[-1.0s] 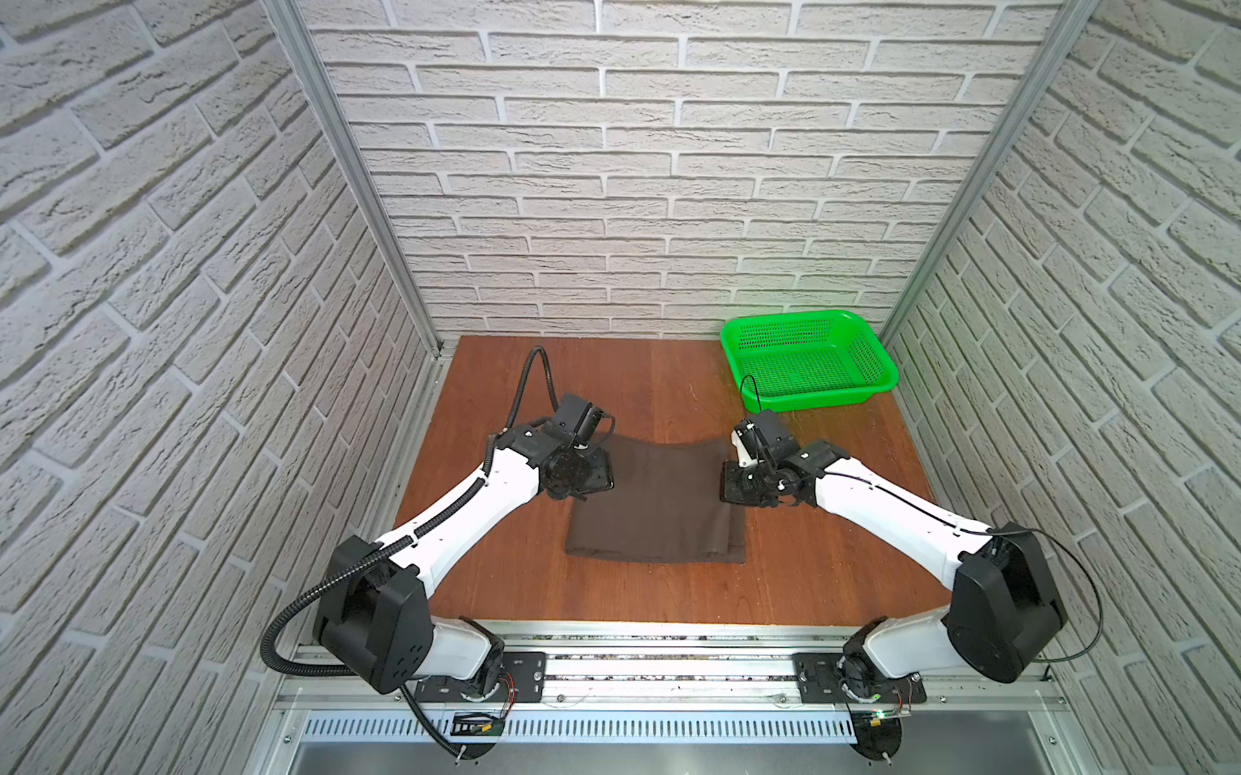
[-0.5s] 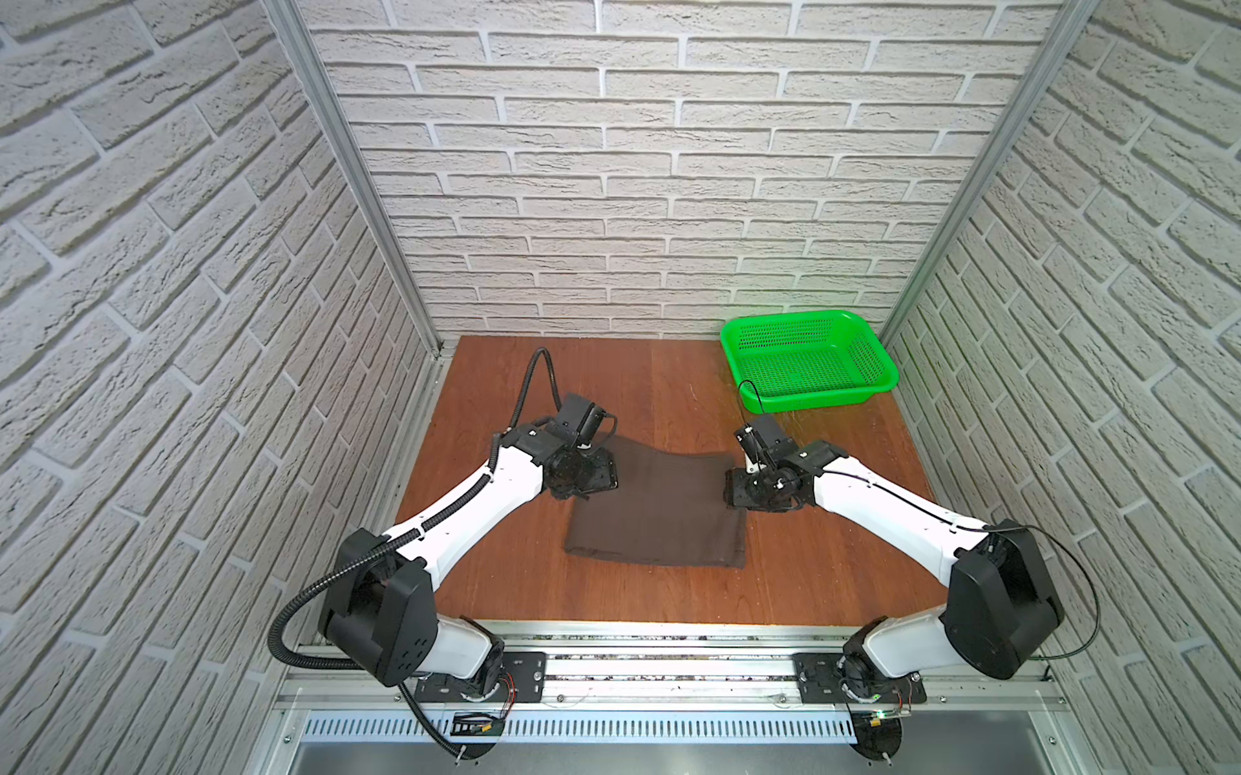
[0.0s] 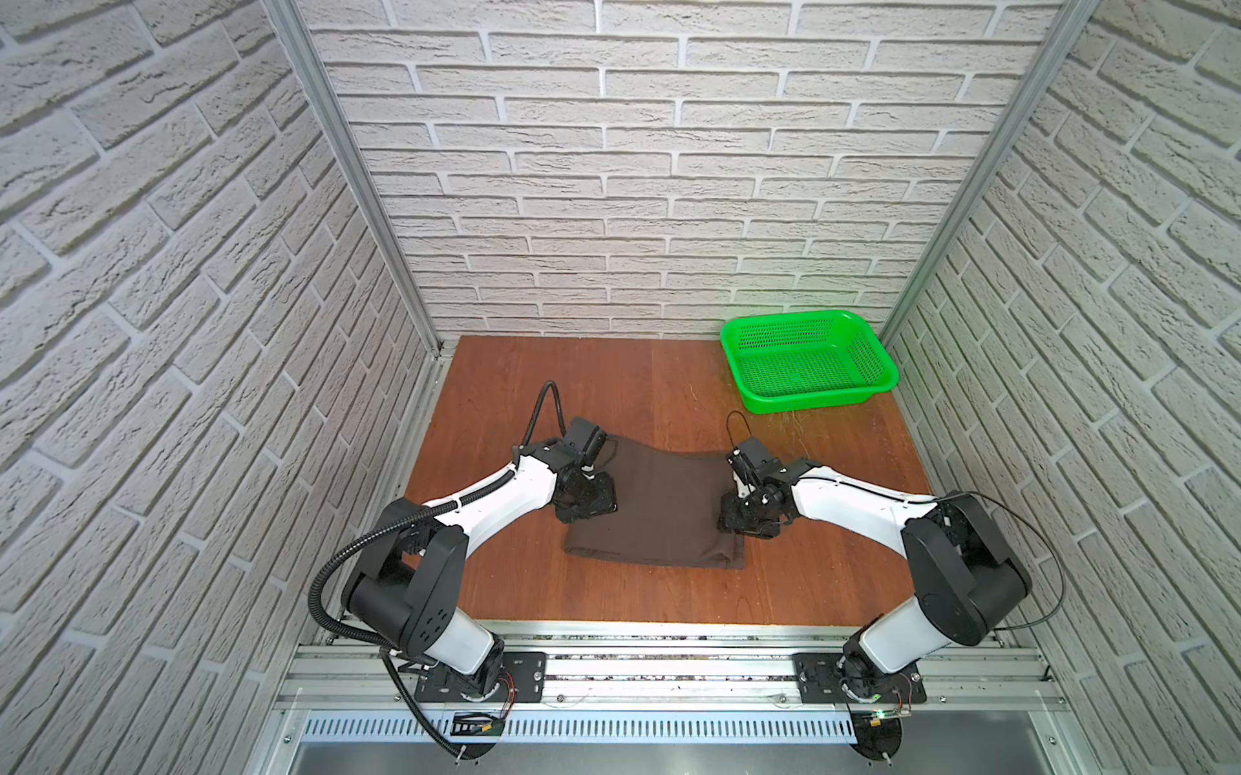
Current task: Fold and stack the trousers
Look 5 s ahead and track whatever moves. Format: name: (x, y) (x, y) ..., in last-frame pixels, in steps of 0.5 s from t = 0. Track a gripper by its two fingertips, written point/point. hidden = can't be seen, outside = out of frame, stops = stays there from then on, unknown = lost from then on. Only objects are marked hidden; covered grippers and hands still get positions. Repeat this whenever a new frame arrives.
folded dark brown trousers: (657, 504) (615, 490) (615, 490) (605, 472) (569, 426) (528, 392) (518, 386) stops
left gripper: (587, 517)/(595, 508) (556, 490)/(564, 480) (619, 529)/(626, 519) (596, 491)/(605, 486) (552, 433)/(562, 429) (519, 402)/(528, 398) (486, 429)/(507, 426) (455, 470)/(489, 468) (453, 488)/(487, 486) (460, 488)/(493, 486) (466, 482)/(499, 480)
right gripper: (731, 531)/(733, 517) (688, 513)/(690, 500) (708, 494)/(708, 479) (717, 493)/(717, 477) (728, 486)/(728, 470) (737, 477)/(737, 461) (776, 474)/(792, 467) (813, 480)/(848, 482) (806, 482)/(841, 484) stops

